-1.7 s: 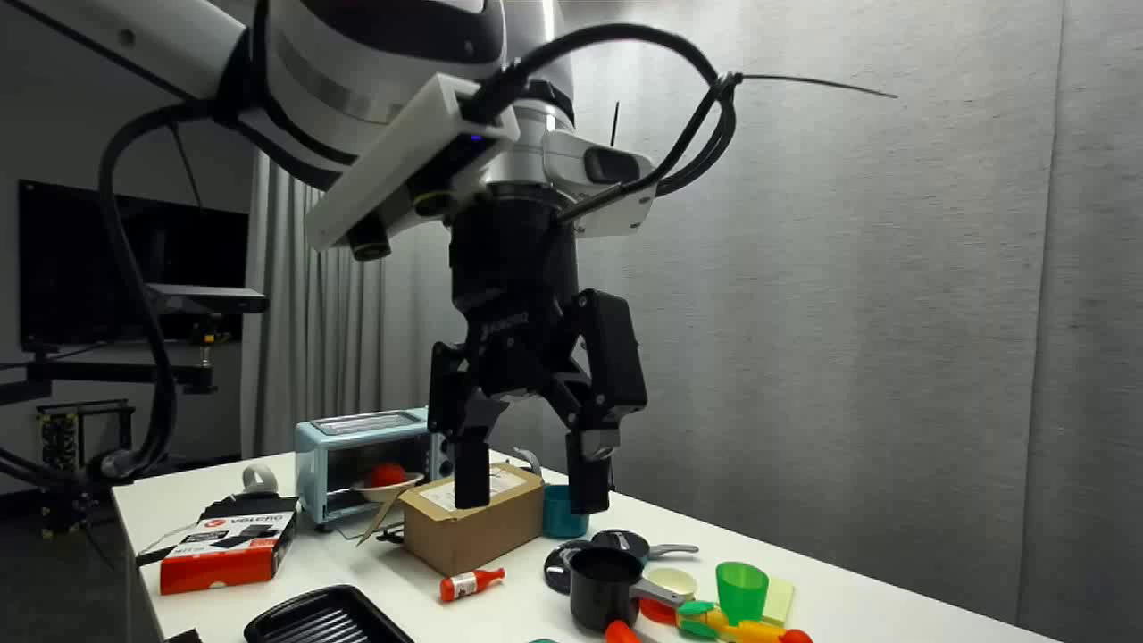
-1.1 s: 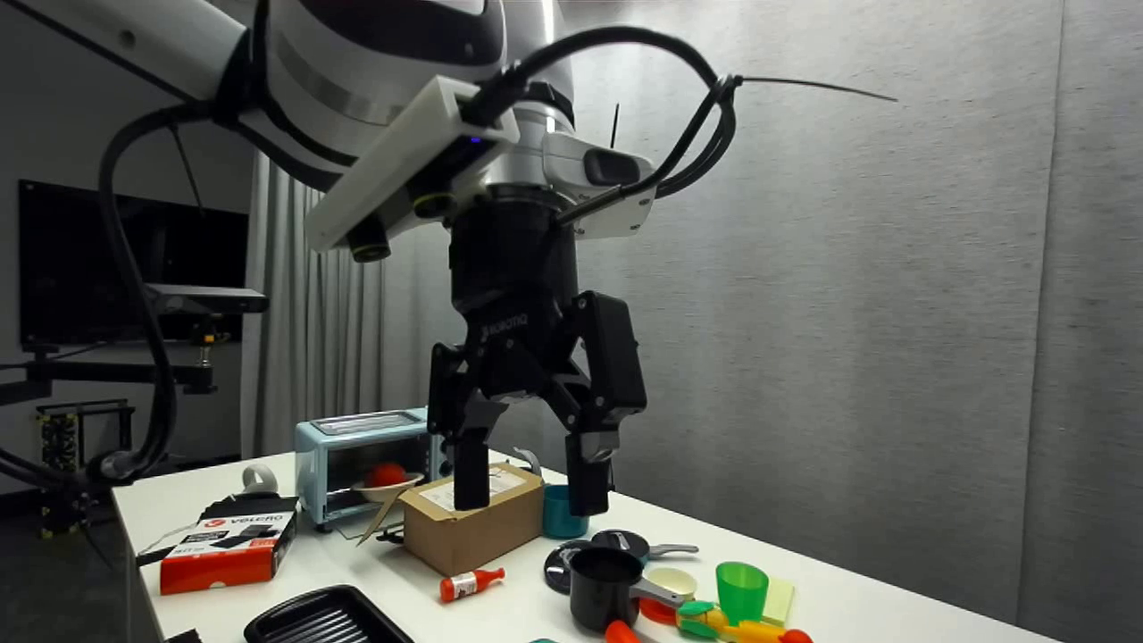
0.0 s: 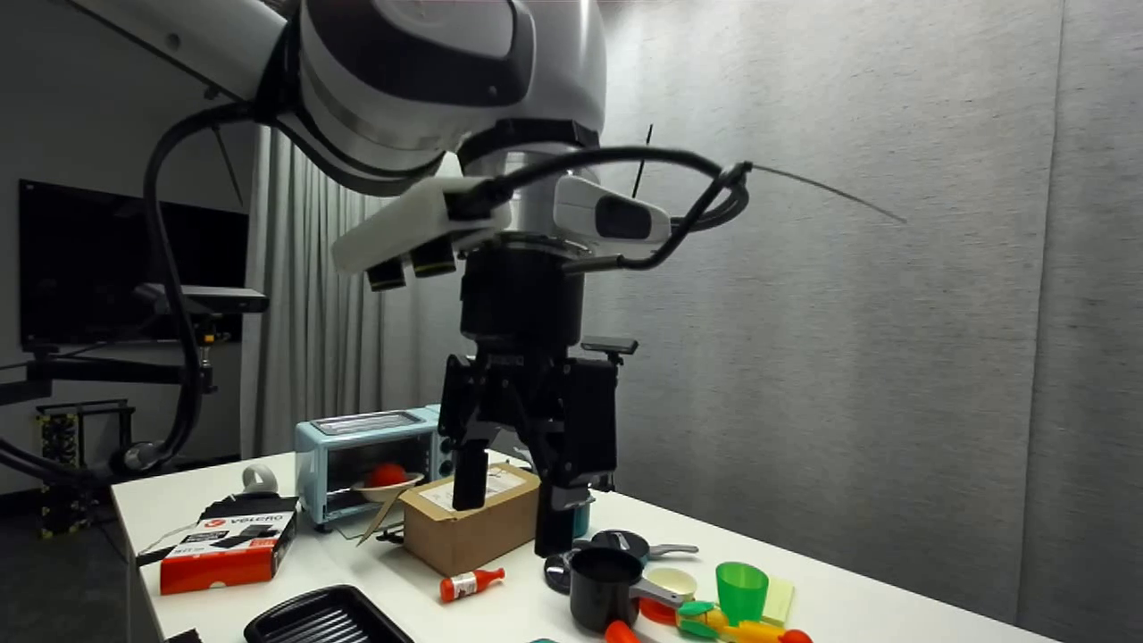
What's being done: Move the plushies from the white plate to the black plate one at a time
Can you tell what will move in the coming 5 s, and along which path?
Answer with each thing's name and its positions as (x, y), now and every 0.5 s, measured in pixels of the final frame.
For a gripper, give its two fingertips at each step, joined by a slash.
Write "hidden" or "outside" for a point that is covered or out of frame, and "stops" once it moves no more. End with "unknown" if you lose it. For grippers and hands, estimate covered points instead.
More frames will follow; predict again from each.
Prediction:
watermelon slice plushie: (543, 641) hidden hidden hidden hidden hidden (545, 641) hidden hidden (415, 634) (375, 633)
gripper: (554, 548)/(473, 510) (563, 574)/(492, 532) (558, 586)/(490, 540) outside/(487, 616) outside/(487, 621) outside/(489, 619) outside outside outside outside outside

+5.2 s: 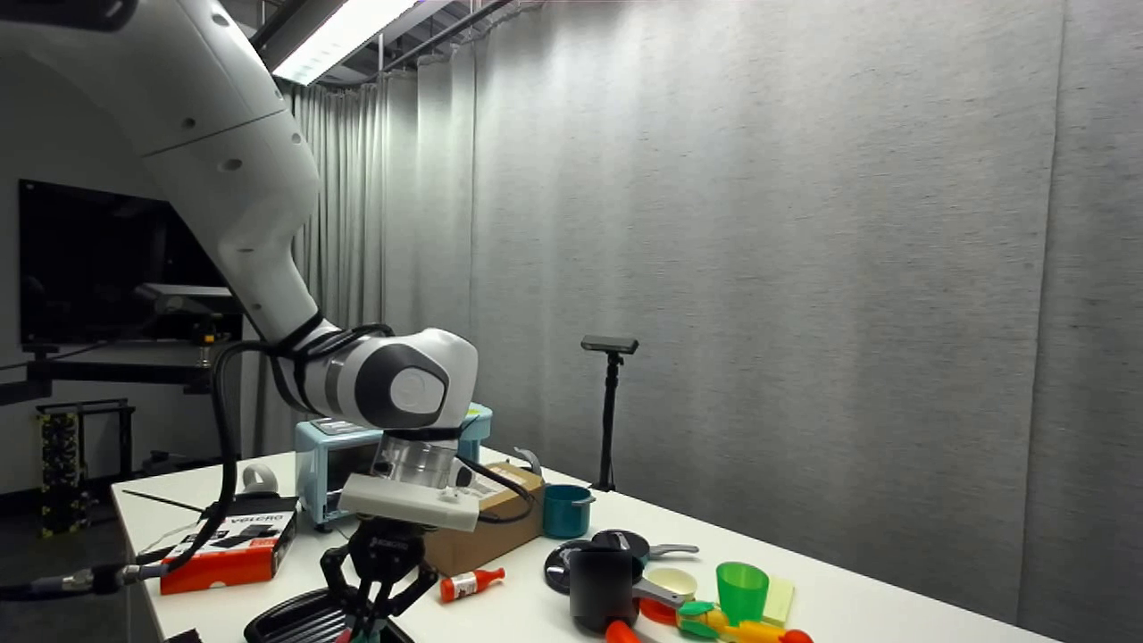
watermelon slice plushie: (363, 634) (359, 631) (363, 623) (311, 624) (361, 609) (359, 628) (358, 639) stops
gripper: outside (362, 633)/(356, 633) (368, 621)/(363, 620) (309, 623)/(305, 620) (370, 597)/(365, 595) (365, 617)/(342, 606) (429, 628)/(373, 601) outside outside outside outside

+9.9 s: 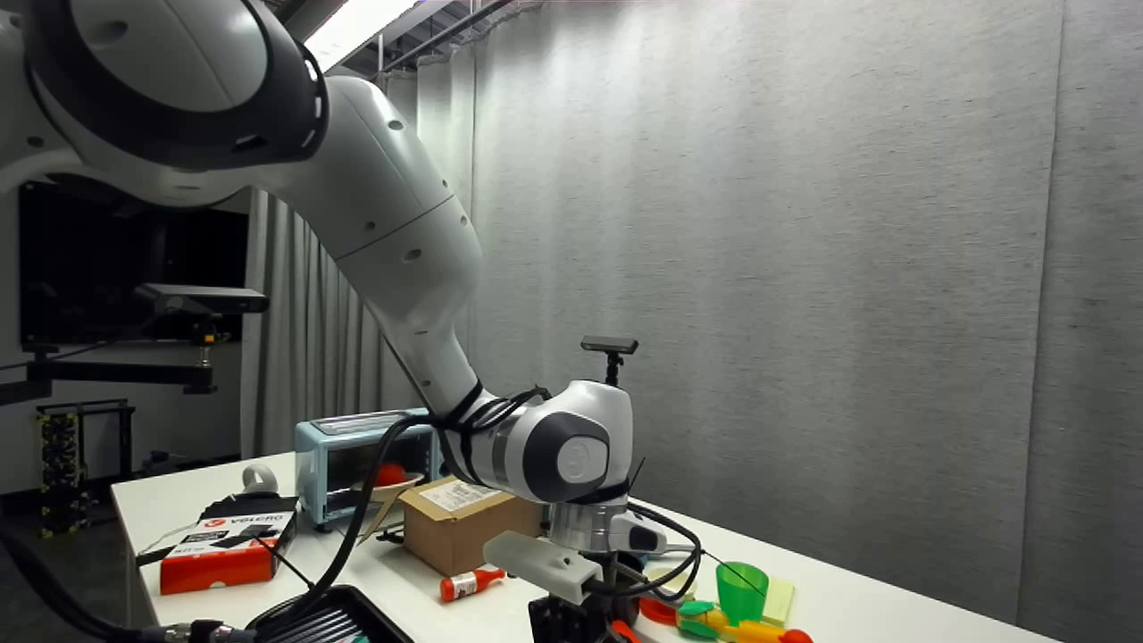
purple eggplant plushie: hidden hidden (484, 579) (477, 583) (423, 574) (361, 564) (339, 590) (316, 616) (316, 615) (321, 607) (321, 607)
gripper: outside outside/(537, 640) (485, 580)/(474, 578) (484, 584)/(473, 582) (429, 573)/(418, 571) (370, 567)/(359, 563) (344, 585)/(332, 580) (357, 588)/(318, 572) (421, 586)/(359, 562) (502, 597)/(440, 577) (518, 633)/(464, 608)

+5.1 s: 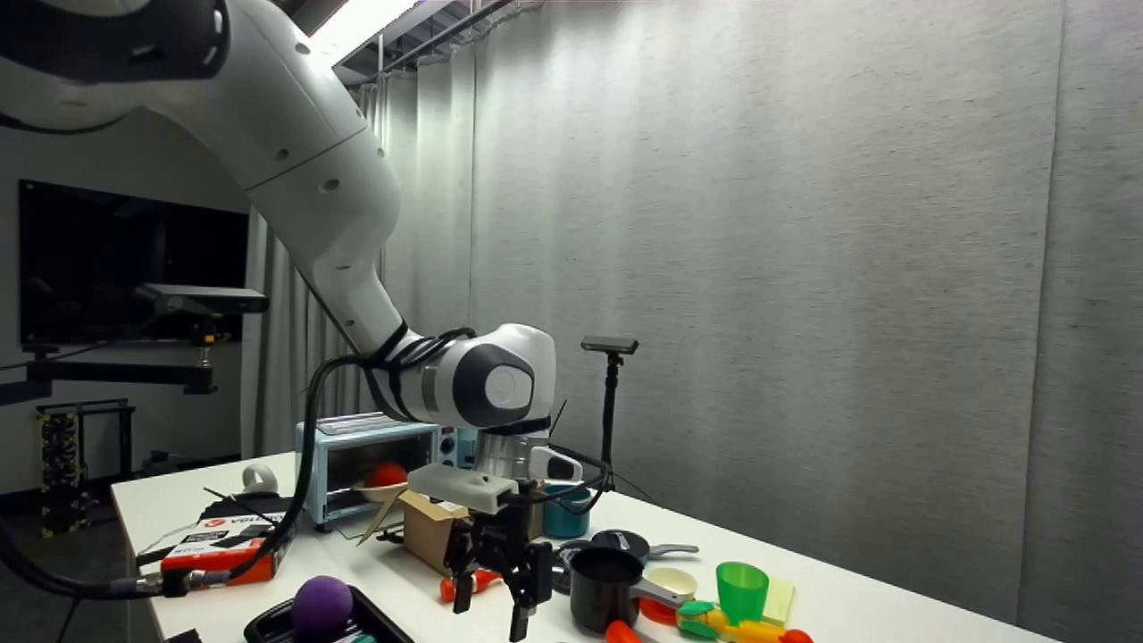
red strawberry plushie: hidden hidden hidden hidden hidden hidden hidden (460, 560) (405, 571) (382, 604) (389, 605)
gripper: (517, 637)/(464, 612) (513, 640)/(462, 614) outside outside outside outside outside/(506, 640) (461, 546)/(453, 545) (407, 591)/(399, 587) (382, 636)/(374, 630) (395, 615)/(388, 610)

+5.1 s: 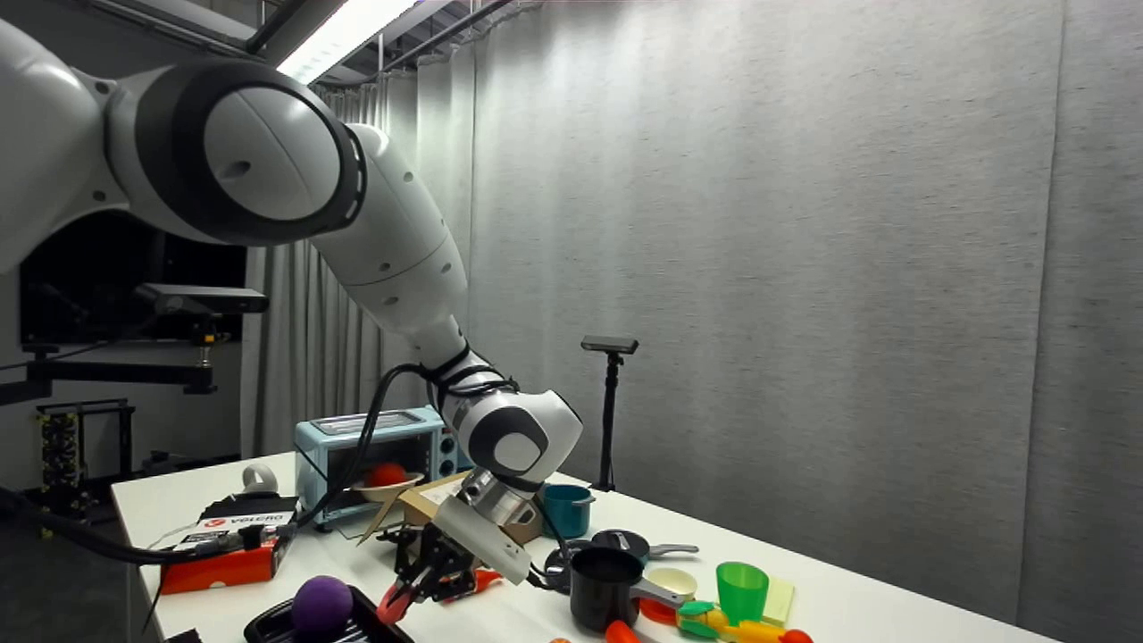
red strawberry plushie: (395, 602) (376, 600) (352, 609) (350, 625) (334, 634) (321, 638) stops
gripper: (399, 613)/(392, 608) (383, 605)/(376, 600) (354, 617)/(346, 612) (372, 633)/(344, 617) (443, 600)/(386, 566) (536, 617)/(477, 585) (580, 627)/(522, 607) outside outside outside outside

